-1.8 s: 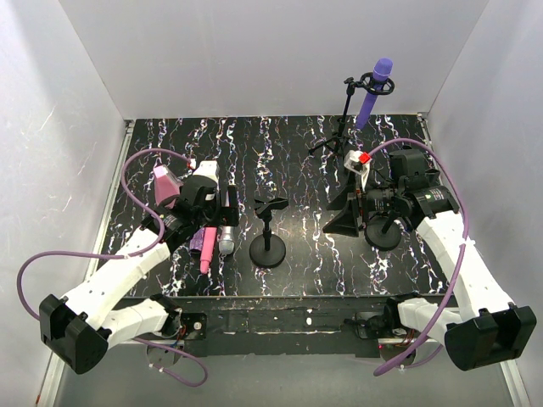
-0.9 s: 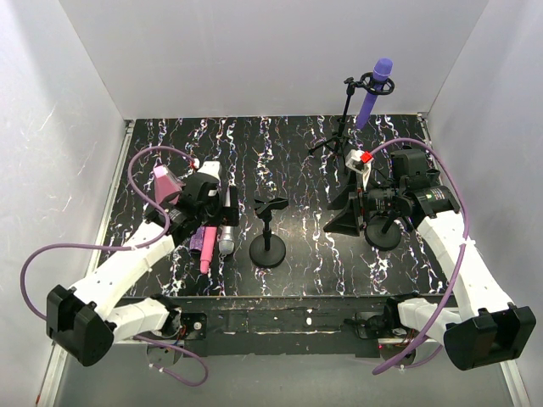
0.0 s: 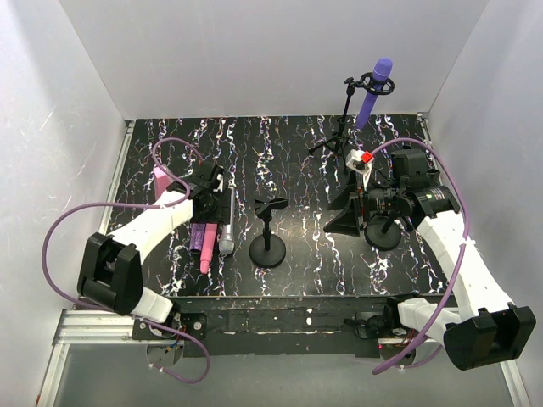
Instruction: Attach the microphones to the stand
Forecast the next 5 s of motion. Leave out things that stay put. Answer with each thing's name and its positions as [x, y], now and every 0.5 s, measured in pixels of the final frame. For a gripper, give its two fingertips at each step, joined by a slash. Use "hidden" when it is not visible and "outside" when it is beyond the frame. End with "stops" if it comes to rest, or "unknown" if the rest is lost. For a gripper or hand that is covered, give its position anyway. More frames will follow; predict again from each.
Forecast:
glittery purple microphone: [199, 218] [199, 218] [200, 218] [200, 217] [202, 214] [205, 176] [213, 134] [260, 116] [300, 113] [305, 108] [306, 106]
robot's left gripper: [208, 223]/[226, 223] [198, 220]/[215, 221] [193, 223]/[207, 224] [194, 228]/[208, 229] [198, 229]/[207, 229] [203, 191]/[212, 191] [212, 153]/[221, 154] [260, 137]/[268, 139] [303, 134]/[311, 137] [313, 125]/[322, 128] [312, 131]/[321, 133]
robot's right gripper: [324, 228]/[327, 208] [324, 228]/[327, 208] [324, 229]/[327, 209] [324, 229]/[327, 209] [325, 229]/[327, 209] [326, 230]/[329, 210] [332, 223]/[333, 198] [331, 210]/[328, 183] [315, 188]/[313, 167] [302, 165]/[309, 155] [299, 164]/[301, 159]

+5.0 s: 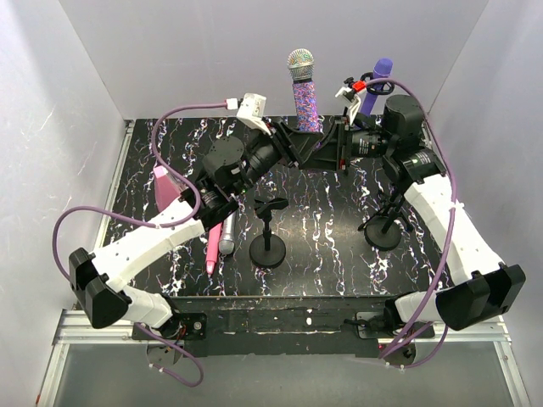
glittery purple microphone: [306, 107] [305, 137] [302, 178] [296, 191] [290, 189] [282, 189] stops
robot's left gripper: [312, 132]/[321, 134] [265, 145]/[291, 164] [247, 197]/[260, 226] [257, 191]/[263, 223] [263, 194]/[268, 222] [266, 205]/[267, 210] [266, 204]/[267, 212] [265, 198]/[270, 223] [259, 200]/[265, 228] [262, 184]/[268, 214] [247, 185]/[260, 215]
robot's right gripper: [300, 164]/[301, 159] [308, 191]/[309, 182] [310, 218]/[308, 206] [306, 222]/[302, 209] [299, 222]/[295, 210] [297, 220]/[293, 208] [284, 225]/[279, 214] [281, 224]/[277, 210] [292, 226]/[287, 200] [304, 227]/[300, 200] [317, 238]/[311, 207]

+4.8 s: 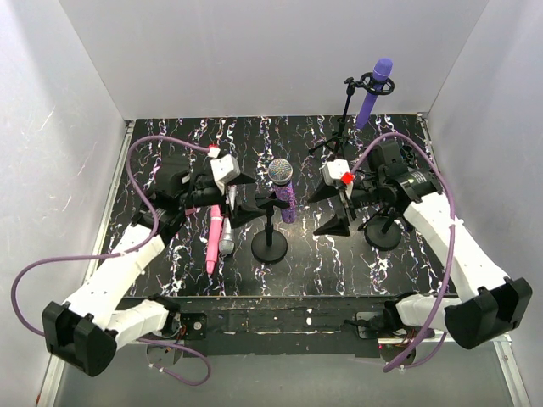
glittery purple microphone: [283, 190] [283, 190] [283, 190] [283, 190] [283, 190] [283, 183] [279, 144] [277, 108] [280, 96] [281, 92] [281, 92]
black round-base mic stand: [270, 231] [270, 231] [270, 231] [270, 231] [270, 231] [270, 226] [269, 193] [268, 161] [269, 144] [270, 139] [270, 139]
robot's left gripper: [257, 182]/[265, 212] [230, 192]/[249, 216] [232, 209]/[250, 222] [255, 218]/[271, 239] [262, 214]/[278, 235] [275, 214]/[276, 216] [269, 189]/[270, 190] [272, 139]/[273, 140] [276, 123]/[276, 123] [263, 128]/[282, 142] [241, 144]/[263, 158]
robot's right gripper: [314, 233]/[308, 203] [324, 251]/[317, 221] [331, 250]/[325, 219] [332, 248]/[326, 217] [332, 247]/[326, 216] [332, 247]/[327, 217] [332, 247]/[327, 216] [333, 246]/[329, 215] [335, 244]/[331, 213] [336, 245]/[334, 214] [339, 249]/[338, 218]

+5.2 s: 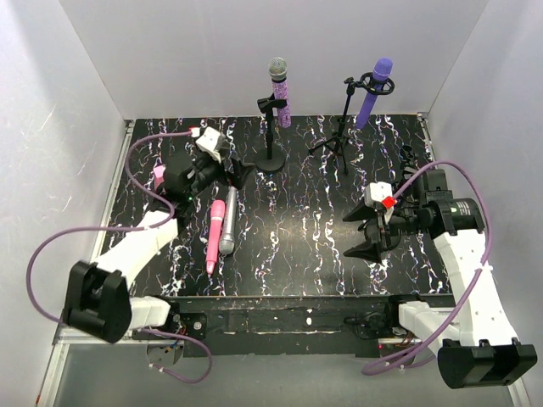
black round-base mic stand: [395, 213] [395, 213] [395, 213] [395, 213] [395, 213] [395, 213] [393, 213] [378, 217] [342, 222] [314, 217] [307, 227]
robot's left gripper: [231, 151]/[254, 165] [216, 185]/[239, 198] [219, 194]/[240, 206] [222, 198]/[243, 210] [224, 198]/[245, 210] [225, 197]/[245, 209] [223, 197]/[244, 209] [224, 197]/[244, 209] [227, 195]/[246, 207] [229, 197]/[246, 211] [232, 203]/[248, 216]
robot's right gripper: [343, 253]/[343, 221] [357, 242]/[365, 210] [372, 206]/[390, 184] [396, 175]/[421, 169] [420, 165]/[449, 171] [416, 165]/[428, 182] [419, 166]/[422, 176] [407, 165]/[408, 174] [369, 165]/[369, 175] [326, 161]/[328, 168] [309, 175]/[313, 181]

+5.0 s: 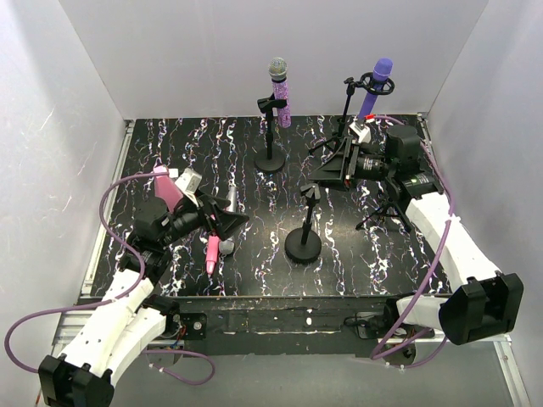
black round-base mic stand: [307, 226] [308, 223] [309, 220] [310, 220] [310, 220] [309, 218] [295, 209] [279, 201] stops
robot's left gripper: [232, 203]/[248, 216] [238, 210]/[253, 224] [261, 222]/[276, 241] [275, 219]/[291, 241] [307, 204]/[327, 226] [317, 203]/[318, 204] [296, 190]/[297, 191] [290, 189]/[291, 192] [268, 190]/[279, 211] [237, 203]/[259, 213] [226, 208]/[249, 208]
robot's right gripper: [309, 175]/[313, 181] [309, 177]/[316, 184] [330, 179]/[334, 179] [349, 190]/[356, 179] [351, 200]/[359, 188] [352, 200]/[360, 187] [352, 202]/[360, 190] [352, 204]/[360, 190] [351, 208]/[359, 194] [351, 215]/[361, 197] [351, 217]/[361, 199]

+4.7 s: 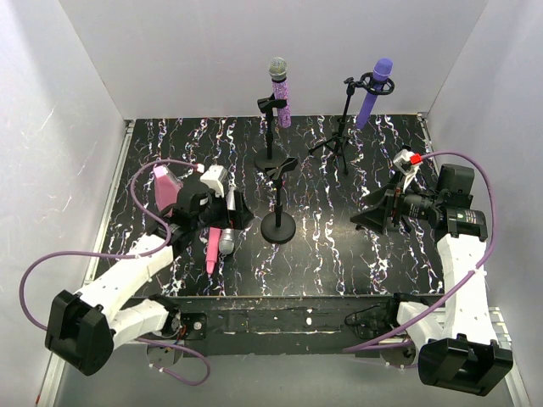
pink microphone: [215, 236] [213, 236] [211, 236] [203, 236] [199, 236] stops
silver microphone: [229, 221] [229, 221] [228, 222] [231, 223] [236, 228] [244, 244] [260, 270] [271, 286] [272, 288] [272, 290] [282, 277]
robot's left gripper: [229, 212]/[254, 215] [229, 212]/[245, 212] [226, 218]/[240, 218] [230, 223]/[238, 224] [236, 228]/[244, 229] [247, 241]/[253, 243] [260, 271]/[265, 270] [274, 289]/[278, 289] [276, 292]/[280, 291] [277, 293]/[281, 292] [273, 269]/[283, 273]
robot's right gripper: [351, 217]/[361, 200] [351, 217]/[361, 200] [351, 217]/[362, 201] [351, 217]/[362, 201] [351, 219]/[361, 202] [342, 243]/[344, 215] [331, 271]/[320, 239] [319, 286]/[301, 257] [311, 294]/[295, 269] [303, 289]/[295, 278] [311, 297]/[303, 288]

